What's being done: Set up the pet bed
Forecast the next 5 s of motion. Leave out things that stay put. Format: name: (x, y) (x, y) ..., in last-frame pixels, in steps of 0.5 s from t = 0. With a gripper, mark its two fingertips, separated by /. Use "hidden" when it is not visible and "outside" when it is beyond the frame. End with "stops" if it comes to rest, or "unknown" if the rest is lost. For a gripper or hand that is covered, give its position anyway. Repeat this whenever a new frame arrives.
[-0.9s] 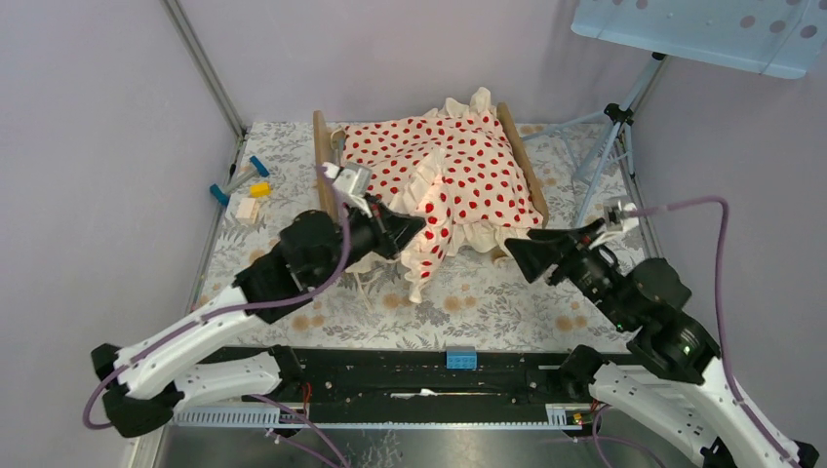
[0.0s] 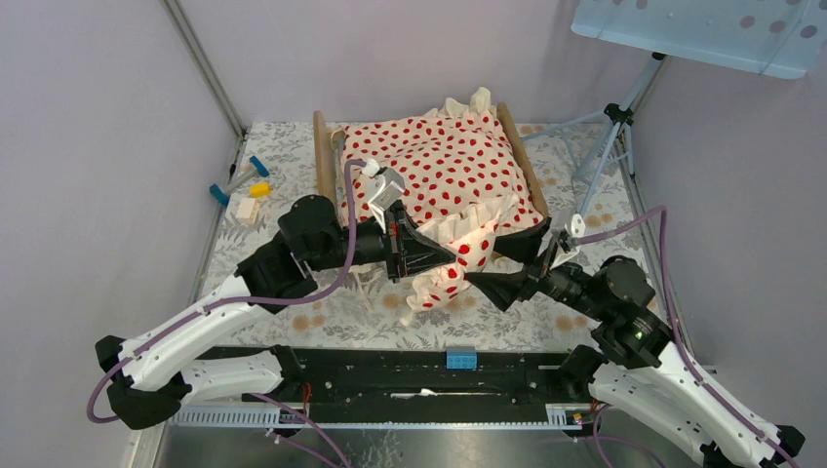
small red-dotted ruffled pillow: (457, 256) (457, 252) (417, 207) (383, 160) (360, 155) (355, 163) (358, 172) stops
robot's left gripper: (456, 254)/(456, 255) (456, 241)/(457, 242) (353, 162)/(392, 172) (280, 186)/(321, 186) (273, 195)/(315, 195) (278, 199)/(319, 199) (281, 202)/(322, 201) (277, 206)/(317, 203) (276, 217)/(317, 207) (288, 255)/(327, 243) (290, 268)/(329, 258)
robot's right gripper: (465, 272)/(480, 240) (461, 255)/(464, 249) (431, 206)/(431, 206) (398, 157)/(398, 157) (369, 152)/(369, 152) (358, 160)/(358, 160) (354, 166)/(362, 170) (359, 147)/(381, 152) (409, 150)/(441, 147) (504, 236)/(539, 229) (539, 252)/(575, 247)

